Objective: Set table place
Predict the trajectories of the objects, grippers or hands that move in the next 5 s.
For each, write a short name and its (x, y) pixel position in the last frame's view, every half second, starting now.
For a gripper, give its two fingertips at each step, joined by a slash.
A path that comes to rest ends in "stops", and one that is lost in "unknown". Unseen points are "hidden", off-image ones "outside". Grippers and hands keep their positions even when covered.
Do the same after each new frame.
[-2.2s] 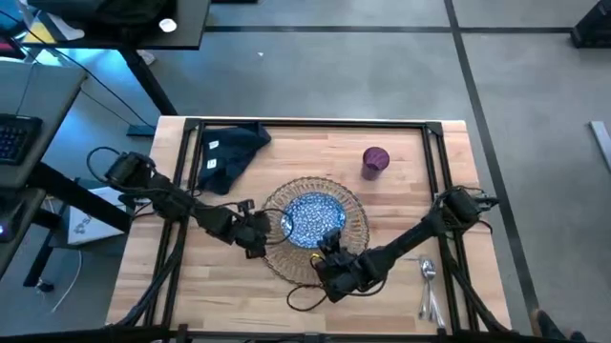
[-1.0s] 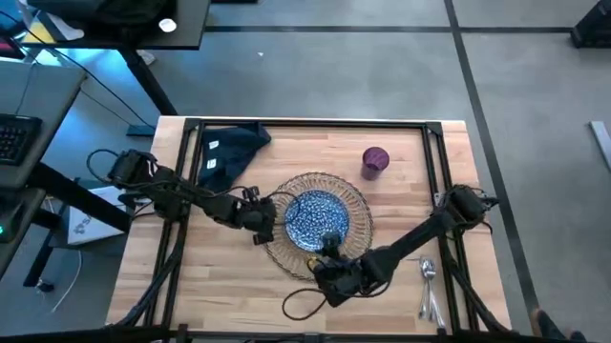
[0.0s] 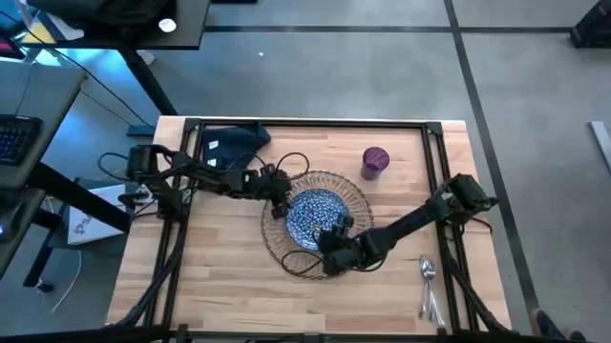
left gripper: (286, 193)/(282, 199) (288, 192)/(284, 199) (275, 195)/(270, 205) (262, 193)/(259, 204) (252, 184)/(249, 196) (245, 172)/(241, 186) (246, 152)/(243, 171) (253, 145)/(248, 163) (255, 146)/(251, 159) (256, 148)/(254, 155) (257, 148)/(255, 151)
right gripper: (324, 242)/(326, 254) (325, 247)/(327, 259) (344, 252)/(348, 266) (353, 254)/(358, 269) (347, 250)/(352, 266) (338, 245)/(343, 261) (320, 230)/(323, 245) (314, 219)/(316, 235) (309, 211)/(310, 228) (305, 203)/(304, 220) (298, 195)/(297, 211)

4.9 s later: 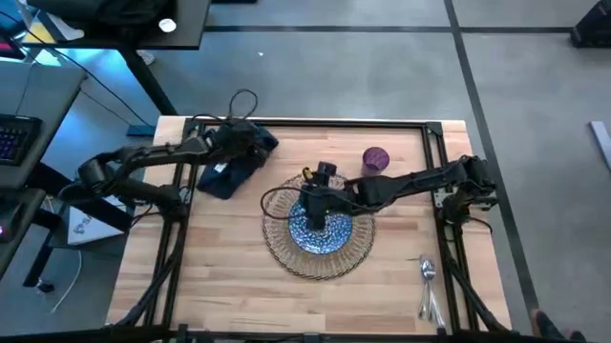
navy cloth napkin: (235, 162) (239, 166) (244, 170) (252, 172) (243, 179) (252, 207) (252, 210) (253, 213) (253, 209) (252, 203) (252, 197)
left gripper: (258, 149)/(256, 152) (253, 143)/(252, 147) (249, 138)/(248, 142) (236, 135)/(235, 139) (233, 146)/(231, 150) (237, 186)/(234, 189) (240, 186)/(237, 189) (243, 186)/(241, 189) (245, 177)/(243, 180) (246, 166)/(245, 169) (248, 155)/(247, 158)
right gripper: (301, 197)/(300, 213) (289, 187)/(288, 203) (277, 177)/(275, 193) (270, 171)/(269, 188) (269, 168)/(272, 184) (262, 173)/(273, 194) (262, 181)/(272, 201) (262, 189)/(270, 208) (261, 192)/(268, 209) (261, 195)/(266, 207) (261, 197)/(263, 206)

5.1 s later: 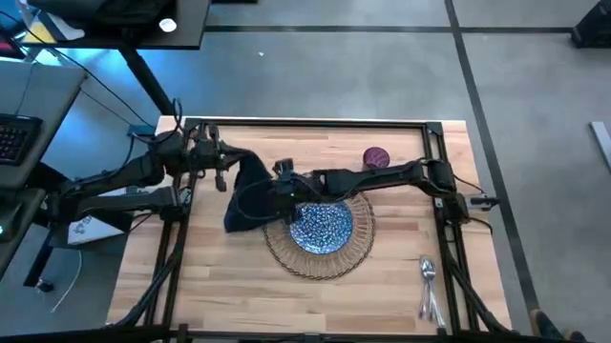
navy cloth napkin: (252, 195) (263, 171) (269, 138) (272, 144) (273, 162) (271, 166) (272, 167) (264, 171) (258, 170) (255, 172) (248, 188)
left gripper: (248, 152)/(247, 156) (251, 122)/(250, 126) (251, 107)/(249, 111) (251, 130)/(249, 134) (252, 153)/(250, 157) (252, 161)/(251, 164) (253, 163)/(251, 167) (246, 154)/(245, 158) (238, 141)/(238, 145) (231, 138)/(230, 142) (226, 145)/(224, 149)
right gripper: (261, 197)/(263, 206) (266, 161)/(267, 165) (280, 122)/(281, 126) (291, 129)/(292, 133) (290, 152)/(291, 157) (283, 166)/(284, 173) (277, 172)/(279, 179) (272, 166)/(273, 171) (271, 150)/(273, 155) (287, 136)/(290, 145) (302, 148)/(307, 160)

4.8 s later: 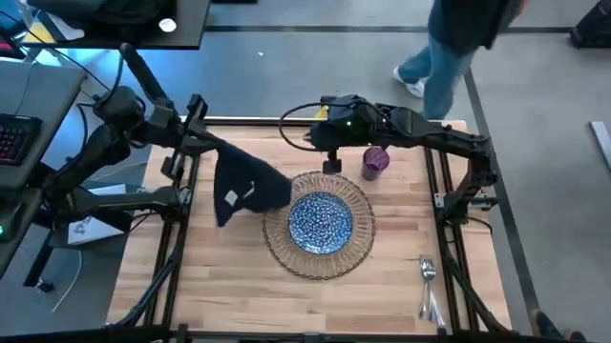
navy cloth napkin: (245, 185) (251, 193) (253, 198) (252, 200) (275, 209) (279, 238) (267, 228) (244, 233) (242, 234) (249, 222) (256, 207)
left gripper: (223, 143)/(221, 147) (230, 148)/(228, 151) (235, 153)/(233, 157) (237, 160)/(235, 164) (257, 172)/(254, 175) (251, 206)/(248, 208) (234, 201)/(231, 203) (221, 201)/(218, 203) (220, 201)/(217, 203) (223, 181)/(221, 184) (227, 156)/(225, 159)
right gripper: (304, 135)/(307, 147) (300, 166)/(307, 179) (313, 185)/(320, 200) (350, 185)/(353, 201) (309, 191)/(314, 208) (276, 212)/(284, 228) (270, 214)/(276, 234) (269, 214)/(274, 235) (270, 221)/(271, 240) (276, 214)/(276, 233) (284, 202)/(282, 224)

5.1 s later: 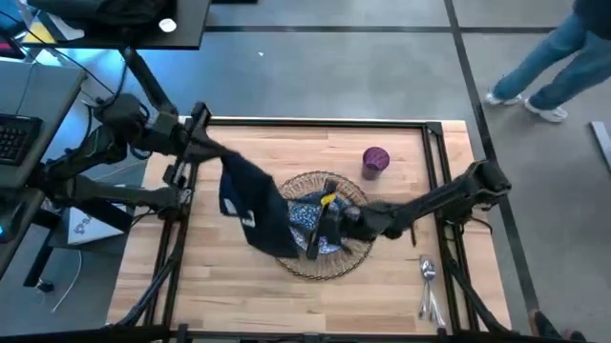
navy cloth napkin: (258, 204) (270, 188) (283, 172) (273, 177) (262, 181) (247, 193) (242, 186) (241, 172) (244, 164) (245, 164) (258, 157)
left gripper: (227, 151)/(225, 154) (238, 139)/(236, 143) (248, 127)/(246, 131) (248, 123)/(246, 126) (239, 132)/(236, 136) (223, 143)/(220, 147) (218, 131)/(216, 134) (216, 112)/(214, 116) (217, 103)/(215, 107) (222, 97)/(220, 101) (236, 90)/(235, 94)
right gripper: (285, 200)/(284, 222) (301, 174)/(300, 195) (317, 148)/(317, 168) (320, 153)/(316, 170) (299, 162)/(296, 178) (271, 168)/(272, 184) (266, 177)/(267, 195) (267, 187)/(267, 206) (267, 189)/(267, 204) (267, 193)/(266, 204) (273, 192)/(270, 205)

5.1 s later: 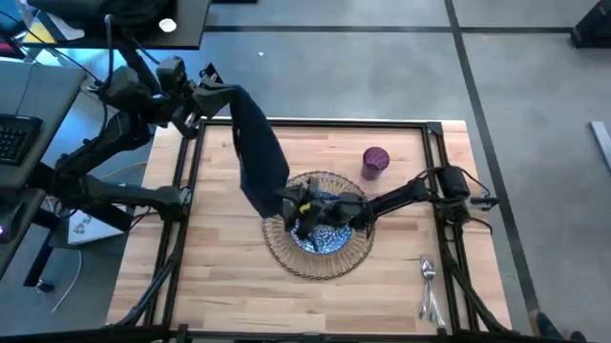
navy cloth napkin: (261, 155) (269, 152) (266, 157) (275, 172) (296, 192) (312, 197) (323, 202) (334, 220) (332, 202) (341, 200) (348, 210)
left gripper: (239, 89)/(238, 92) (247, 84)/(246, 88) (249, 91)/(248, 95) (251, 115)/(250, 120) (258, 145)/(260, 154) (255, 163)/(255, 174) (270, 192)/(269, 202) (277, 216)/(275, 225) (291, 228)/(287, 237) (300, 223)/(296, 234) (308, 231)/(303, 244)
right gripper: (274, 191)/(271, 205) (274, 193)/(271, 207) (271, 187)/(269, 200) (282, 183)/(282, 189) (316, 171)/(316, 176) (327, 158)/(329, 163) (335, 162)/(338, 166) (343, 165)/(346, 169) (348, 152)/(351, 156) (357, 150)/(360, 154) (357, 152)/(360, 156)

